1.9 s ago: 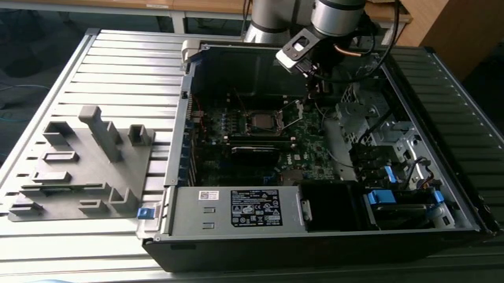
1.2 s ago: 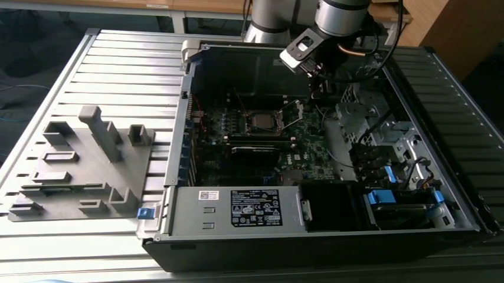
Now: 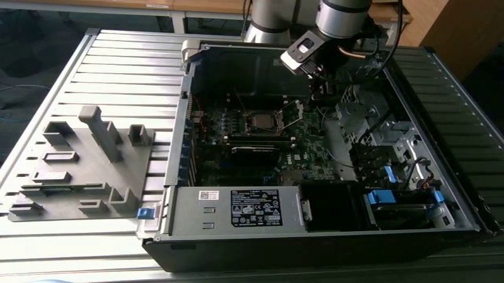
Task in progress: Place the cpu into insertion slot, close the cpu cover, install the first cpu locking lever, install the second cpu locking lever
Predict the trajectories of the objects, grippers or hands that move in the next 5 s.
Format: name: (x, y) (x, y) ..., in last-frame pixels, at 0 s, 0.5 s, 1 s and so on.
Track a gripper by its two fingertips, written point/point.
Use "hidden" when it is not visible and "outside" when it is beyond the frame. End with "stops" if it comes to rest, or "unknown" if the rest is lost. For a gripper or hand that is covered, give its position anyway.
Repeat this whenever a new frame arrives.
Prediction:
metal cpu socket cover: (291, 115) (291, 115) (291, 115) (291, 115) (289, 114) (288, 114) (287, 113) (286, 113) (282, 112) (275, 114) (264, 122)
gripper: (312, 103)/(312, 103) (311, 105)/(311, 105) (310, 108)/(310, 107) (310, 109)/(310, 109) (310, 109)/(310, 109) (309, 109)/(309, 109) (305, 109)/(305, 109) (298, 109)/(298, 109) (291, 110)/(291, 109) (285, 110)/(285, 109) (281, 110)/(281, 110)

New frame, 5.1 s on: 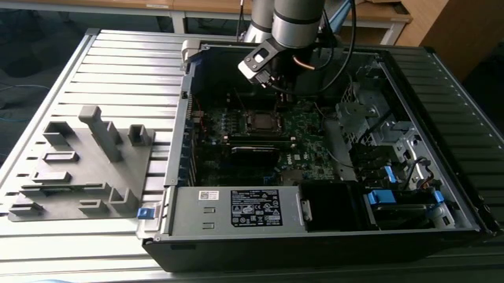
gripper: (281, 110)/(281, 110) (281, 110)/(281, 110) (278, 110)/(278, 110) (278, 110)/(278, 110) (275, 111)/(275, 111) (271, 112)/(271, 112) stops

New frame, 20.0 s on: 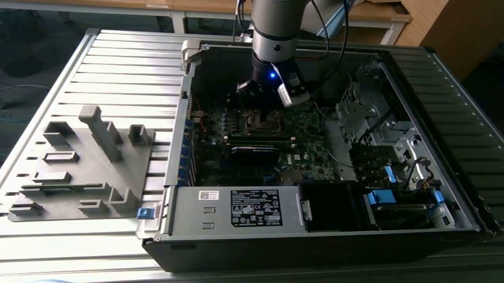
gripper: (265, 117)/(265, 117) (261, 117)/(261, 117) (257, 117)/(257, 117) stops

